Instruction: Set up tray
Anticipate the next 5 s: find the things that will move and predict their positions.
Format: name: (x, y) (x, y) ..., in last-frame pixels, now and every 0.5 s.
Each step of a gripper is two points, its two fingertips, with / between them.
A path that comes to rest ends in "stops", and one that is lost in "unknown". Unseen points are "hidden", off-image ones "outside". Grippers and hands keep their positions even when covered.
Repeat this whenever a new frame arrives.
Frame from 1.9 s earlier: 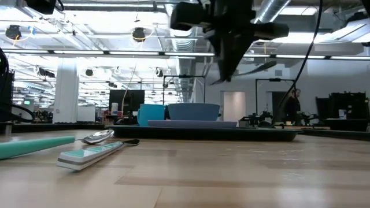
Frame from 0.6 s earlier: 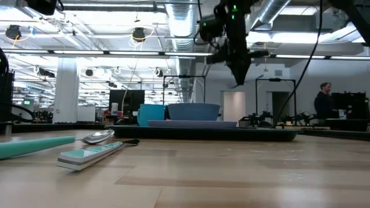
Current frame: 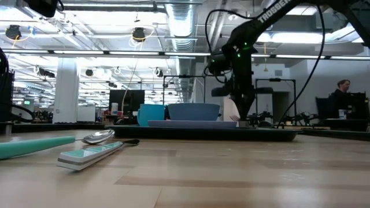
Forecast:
metal fork: (240, 121) (244, 128) (244, 128) (244, 128) (243, 127) (242, 124) (242, 127) stops
blue bowl: (194, 113) (194, 112) (192, 111) (192, 110) (190, 111) (186, 113) stops
robot's left gripper: outside outside outside outside outside outside outside outside outside outside (83, 9)/(70, 1)
robot's right gripper: (243, 119)/(243, 119) (246, 131)/(246, 131) (246, 133)/(246, 133) (246, 132)/(247, 132) (245, 128)/(245, 128) (245, 127)/(246, 127) (244, 128)/(247, 128) (246, 122)/(249, 122) (240, 84)/(243, 84) (224, 49)/(228, 50) (216, 33)/(220, 34)

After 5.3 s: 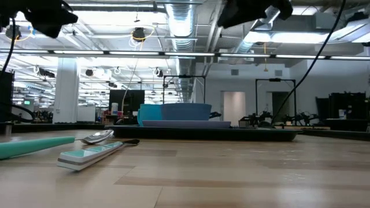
robot's left gripper: (78, 17)/(64, 5) (85, 47)/(77, 32) (83, 95)/(87, 95) (87, 119)/(96, 121) (77, 123)/(87, 125) (76, 124)/(87, 125) (73, 141)/(84, 145) (71, 142)/(82, 146) (71, 143)/(81, 147) (73, 134)/(82, 138) (73, 132)/(82, 135)
robot's right gripper: (219, 27)/(222, 28) outside outside/(301, 2) outside outside stops

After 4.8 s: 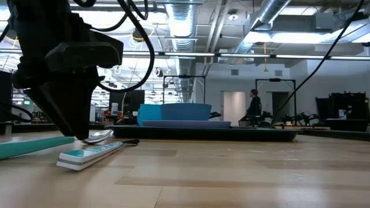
green-handled spoon: (52, 143) (52, 143) (52, 143) (52, 143) (53, 143) (57, 142) (64, 129) (77, 76) (156, 40) (197, 45) (199, 53)
robot's left gripper: (73, 132)/(82, 135) (74, 132)/(84, 134) (76, 132)/(87, 134) (76, 132)/(87, 134) (69, 154)/(80, 160) (78, 150)/(82, 152) (82, 133)/(83, 134) (112, 84)/(113, 84) (191, 34)/(193, 33) (208, 55)/(209, 55) (208, 60)/(210, 59)
robot's right gripper: outside outside outside outside outside outside outside outside (362, 40)/(361, 40) outside outside

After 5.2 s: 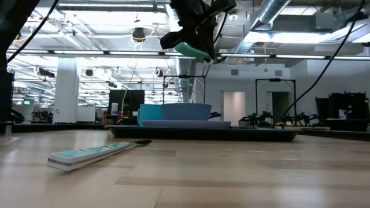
green-handled spoon: (198, 54) (201, 51) (206, 63) (218, 66) (220, 62) hidden hidden hidden hidden hidden hidden
robot's left gripper: (209, 59)/(210, 59) (209, 60)/(211, 59) (206, 67)/(208, 67) (232, 76)/(233, 75) (220, 43)/(221, 42) outside outside outside outside outside outside

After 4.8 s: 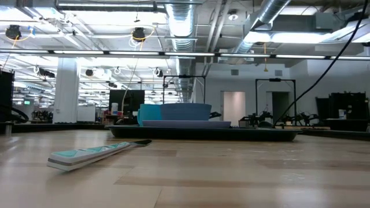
green-handled spoon: hidden hidden hidden hidden hidden (254, 17) (248, 30) (245, 44) (246, 58) (247, 72) (247, 74)
robot's right gripper: outside outside outside outside outside (247, 4)/(247, 4) (237, 12)/(237, 12) (245, 36)/(245, 36) (239, 59)/(239, 59) stops

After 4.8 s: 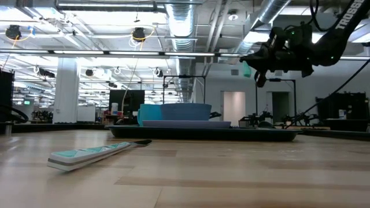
green-handled spoon: (246, 66) (248, 86) (253, 112) (254, 97) (256, 101) (258, 106) (247, 101) (250, 54) (251, 26) (247, 13) (242, 10)
robot's right gripper: (240, 60)/(240, 60) (240, 81)/(240, 81) (244, 105)/(244, 105) (246, 91)/(246, 91) (253, 94)/(253, 94) (248, 101)/(248, 101) (235, 98)/(235, 98) (234, 45)/(234, 45) outside outside outside

